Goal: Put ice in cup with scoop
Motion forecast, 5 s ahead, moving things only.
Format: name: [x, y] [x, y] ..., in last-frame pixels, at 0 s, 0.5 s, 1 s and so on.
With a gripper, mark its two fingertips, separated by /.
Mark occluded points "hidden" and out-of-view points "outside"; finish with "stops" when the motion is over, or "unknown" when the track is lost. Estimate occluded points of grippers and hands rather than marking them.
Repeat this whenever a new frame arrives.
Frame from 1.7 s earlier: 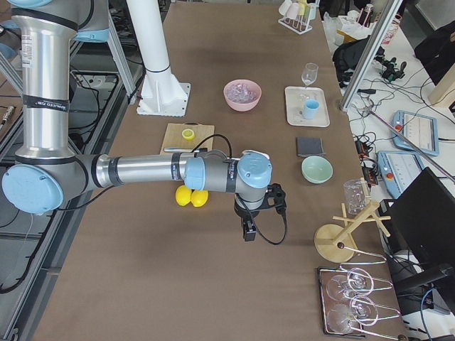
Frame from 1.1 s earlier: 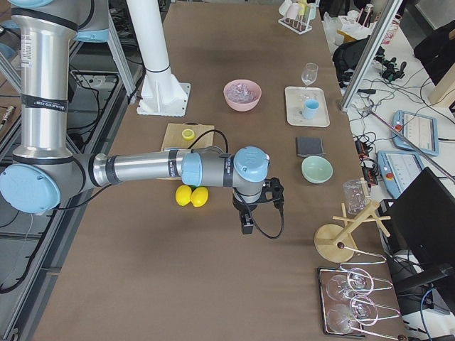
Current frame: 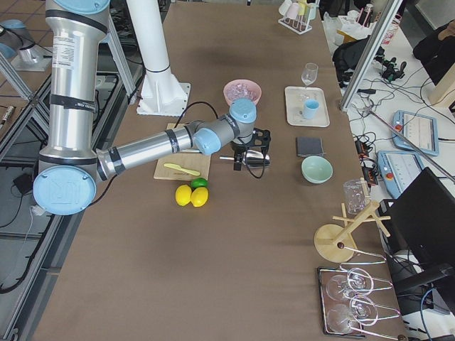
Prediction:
metal scoop: [250, 158] [250, 158] [250, 158] [250, 158] [250, 157] [250, 154] [250, 151] [255, 138] [256, 127] [253, 118] [251, 111]
robot's left gripper: [250, 2]/[249, 7] [253, 14]/[251, 18] [246, 35]/[244, 38] [238, 52]/[236, 56] [237, 60]/[236, 63] [242, 67]/[242, 70] [241, 73]/[241, 76] [241, 77]/[241, 79] stops
robot's right gripper: [240, 149]/[238, 168] [229, 142]/[227, 159] [229, 145]/[228, 161] [231, 151]/[231, 166] [229, 153]/[229, 168] [228, 156]/[228, 164] [228, 152]/[228, 155] [233, 140]/[235, 144] [239, 140]/[242, 143] [240, 136]/[244, 138] [248, 126]/[252, 127]

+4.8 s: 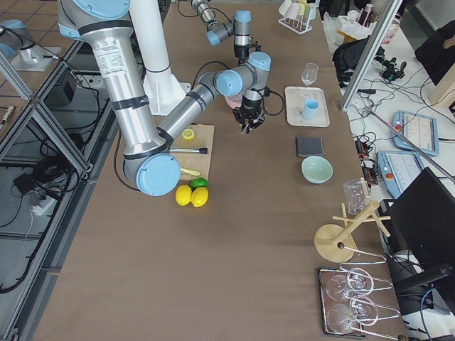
metal scoop: [251, 114] [251, 107] [251, 100] [251, 93] [246, 92] [242, 91] [239, 93] [239, 94] [239, 94] [241, 94] [243, 94]
robot's right gripper: [243, 130]/[247, 132] [251, 121]/[255, 122] [252, 111]/[256, 112] [246, 106]/[250, 107] [241, 101]/[246, 103] [235, 95]/[239, 96] [231, 97]/[235, 98] [230, 99]/[234, 101] [230, 99]/[235, 101] [234, 99]/[239, 101] [237, 101]/[241, 103]

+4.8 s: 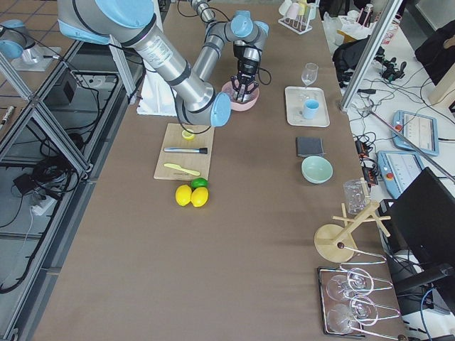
metal scoop: [242, 94] [244, 94] [246, 93] [247, 93] [246, 92] [244, 92] [243, 91] [243, 90] [244, 89] [249, 89] [260, 89]
robot's right gripper: [236, 101]/[240, 102] [239, 102]/[243, 103] [240, 104]/[244, 104] [241, 103]/[245, 104] [240, 102]/[244, 103] [240, 104]/[243, 105] [236, 106]/[240, 107] [234, 103]/[238, 104] [232, 102]/[236, 103] [237, 97]/[240, 99] [247, 88]/[250, 90]

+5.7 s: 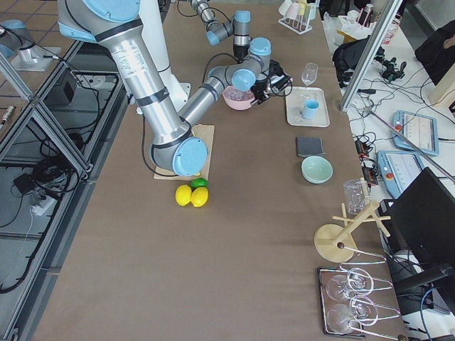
metal scoop: [274, 89] [290, 102] [299, 104] [303, 104] [304, 102] [301, 101] [299, 100] [297, 99] [297, 99] [296, 97] [296, 95]
robot's left gripper: [239, 81]/[239, 81] [239, 80]/[239, 81] [240, 80]/[240, 81] [240, 80]/[240, 81] [240, 80]/[240, 80] [239, 80]/[239, 80] [240, 80]/[239, 80] [240, 77]/[240, 80] [241, 75]/[240, 78] [243, 71]/[243, 74] [243, 71]/[243, 74]
robot's right gripper: [256, 100]/[259, 103] [269, 111]/[271, 114] [278, 110]/[280, 113] [284, 105]/[286, 108] [286, 102]/[288, 105] [286, 99]/[288, 102] [280, 97]/[282, 100] stops

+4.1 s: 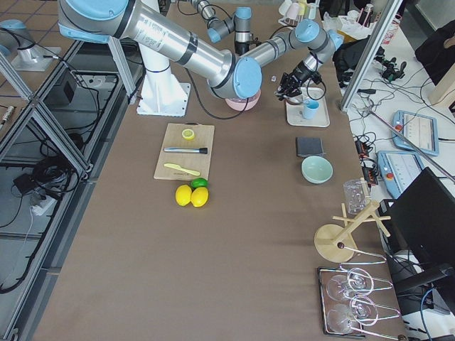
metal scoop: [296, 99] [296, 97] [296, 95] [288, 102] [279, 110] [267, 127] [255, 144] [253, 151] stops
robot's left gripper: [241, 74]/[241, 77] [243, 71]/[243, 74] [243, 70]/[243, 74] [250, 62]/[250, 66] [262, 41]/[262, 46] [267, 13]/[264, 18] outside/[260, 4] stops
robot's right gripper: [277, 97]/[279, 100] [277, 97]/[279, 99] [278, 94]/[280, 97] [277, 93]/[279, 96] [258, 109]/[259, 112] [240, 125]/[240, 128] [232, 144]/[232, 148] [231, 151]/[231, 154] [230, 151]/[230, 155] [231, 148]/[231, 156] [245, 138]/[245, 152]

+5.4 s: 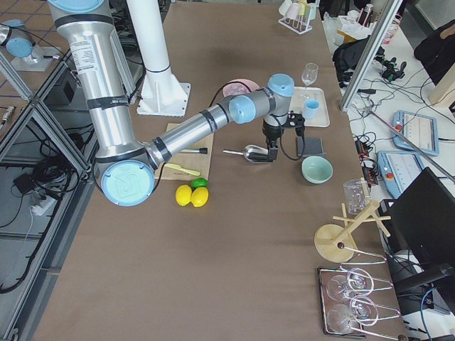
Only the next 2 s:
robot's right gripper: [268, 144]/[269, 161] [267, 188]/[272, 211] [258, 204]/[262, 229] stops

